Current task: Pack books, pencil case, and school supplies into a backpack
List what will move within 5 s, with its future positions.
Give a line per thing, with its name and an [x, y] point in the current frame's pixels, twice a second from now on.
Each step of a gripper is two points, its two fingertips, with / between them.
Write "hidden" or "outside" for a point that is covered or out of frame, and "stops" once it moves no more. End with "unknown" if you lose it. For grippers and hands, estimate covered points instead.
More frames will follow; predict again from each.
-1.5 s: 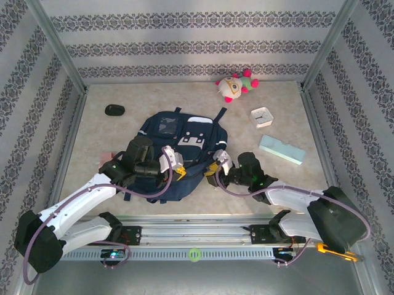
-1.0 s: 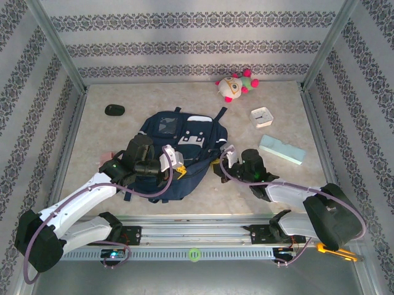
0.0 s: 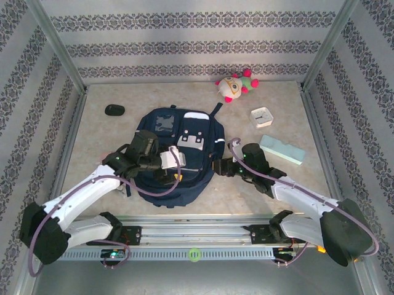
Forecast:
left gripper: [181, 176]/[180, 179] [184, 172]/[183, 175] [186, 169]/[185, 172] [184, 166]/[183, 169] [181, 164]/[180, 167] [179, 162]/[178, 165] [179, 161]/[179, 164] [180, 161]/[179, 164] [180, 160]/[179, 163] [180, 160]/[179, 163] [182, 157]/[182, 161]
right gripper: [213, 168]/[213, 163] [212, 166]/[212, 162] [211, 165]/[212, 161] [212, 161]/[212, 154] [212, 157]/[213, 146] [212, 154]/[213, 141] [211, 152]/[213, 141] [210, 151]/[212, 141] [209, 150]/[212, 143] [209, 151]/[211, 146] [207, 156]/[208, 152]

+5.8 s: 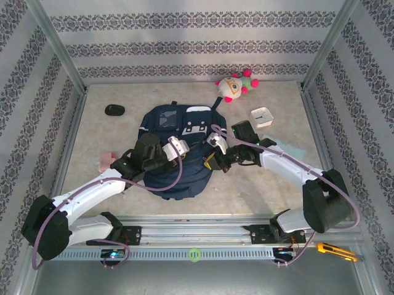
navy blue backpack: [182, 151] [182, 149] [184, 147] [187, 145] [190, 144] [192, 146] [193, 149] [192, 148] [191, 146] stops
left gripper: [186, 154]/[185, 157] [187, 151]/[186, 154] [193, 151]/[193, 155] [203, 152]/[204, 156] [209, 149]/[210, 153] [205, 145]/[206, 148] [205, 149]/[205, 152] [198, 154]/[198, 160] [191, 160]/[191, 168] [186, 165]/[185, 174] [184, 164]/[184, 169]
right gripper: [204, 164]/[205, 160] [205, 160]/[206, 157] [206, 163]/[207, 160] [204, 175]/[204, 171] [201, 178]/[201, 173] [211, 158]/[214, 152] [205, 143]/[207, 139] [202, 141]/[204, 138] [198, 140]/[201, 137] [196, 139]/[198, 136] [195, 138]/[198, 135]

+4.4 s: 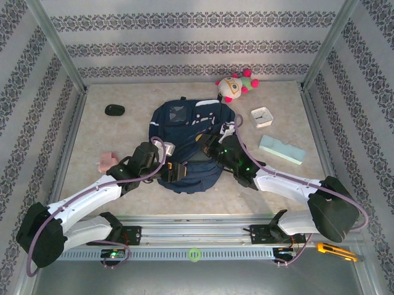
left gripper: [186, 165]/[185, 175] [185, 164]/[184, 170] [172, 161]/[172, 164] [165, 153]/[165, 156] [163, 139]/[163, 142] [161, 129]/[161, 134] [156, 132]/[156, 139] [154, 150]/[156, 156] [164, 142]/[170, 152] [174, 129]/[185, 145] [176, 124]/[193, 147]
right gripper: [196, 140]/[198, 136] [195, 139]/[198, 135] [204, 134]/[207, 130] [217, 136]/[219, 133] [219, 132]/[221, 129] [217, 130]/[219, 127] [216, 135]/[218, 132] [213, 147]/[215, 144] [207, 142]/[209, 139] [200, 135]/[202, 132] [200, 132]/[202, 129]

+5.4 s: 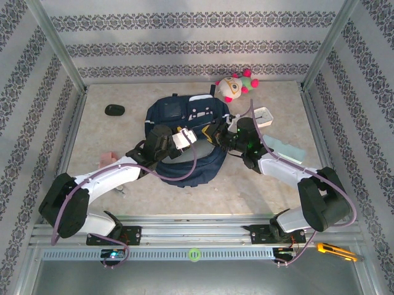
navy blue backpack: [186, 140] [183, 143] [184, 143] [184, 144] [184, 145] [184, 145] [183, 145] [183, 145] stops
light blue pencil case: [282, 149] [282, 149] [282, 149] [282, 149] [282, 149] [282, 149] [281, 150] [269, 147] [242, 147] [211, 153] [194, 154]
left gripper: [179, 128]/[190, 140] [183, 135]/[187, 140] [181, 134]/[184, 137] [178, 130]/[180, 133] [175, 128]/[177, 132] [173, 128]/[175, 131] [173, 127]/[175, 130] [174, 128]/[176, 131] [177, 129]/[178, 132] stops
right gripper: [202, 131]/[204, 128] [201, 134]/[203, 131] [223, 141]/[227, 135] [250, 149]/[257, 139] [263, 154]/[271, 140] [267, 155]/[275, 140] [270, 154]/[277, 140] [259, 151]/[265, 137] [234, 155]/[236, 137] [209, 164]/[203, 142] [199, 162]/[190, 140]

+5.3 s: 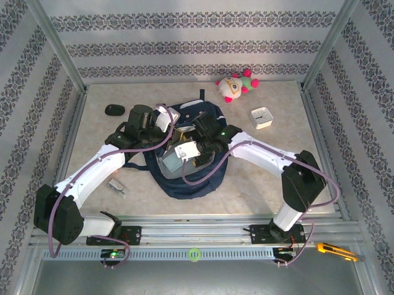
light blue pencil case: [183, 155] [182, 149] [181, 143] hidden hidden hidden hidden hidden hidden hidden hidden
left gripper: [180, 129]/[181, 132] [180, 127]/[181, 130] [180, 126]/[181, 129] [180, 125]/[181, 128] [180, 124]/[181, 127] [180, 125]/[180, 128] [180, 131]/[180, 134] [181, 138]/[182, 141] [181, 140]/[182, 145] [176, 134]/[182, 145] [147, 137]/[160, 145]
right gripper: [193, 161]/[182, 139] [188, 159]/[177, 145] [184, 157]/[172, 151] [183, 150]/[170, 147] [181, 142]/[170, 141] [181, 144]/[179, 140] [188, 148]/[191, 140] [198, 147]/[200, 141] [202, 145]/[202, 140] [196, 141]/[196, 137] [192, 140]/[192, 136]

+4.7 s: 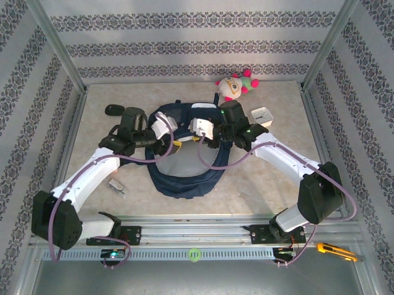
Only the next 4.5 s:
pink pencil sharpener: [108, 162] [108, 162] [108, 162] [108, 162] [108, 162] [108, 161] [126, 150] [156, 154] [184, 167] [193, 155]
left gripper: [175, 132]/[182, 144] [128, 140]/[145, 145] [100, 149]/[124, 151] [93, 157]/[121, 158] [94, 163]/[122, 163] [96, 163]/[119, 163] [121, 144]/[131, 157] [158, 144]/[156, 164] [188, 158]/[179, 176] [196, 146]/[192, 163]
right gripper: [193, 140]/[193, 136] [191, 140]/[192, 136] [189, 140]/[190, 137] [189, 140]/[190, 137] [189, 140]/[190, 137] [189, 138]/[190, 135] [191, 132]/[192, 129] [192, 128]/[193, 125] stops

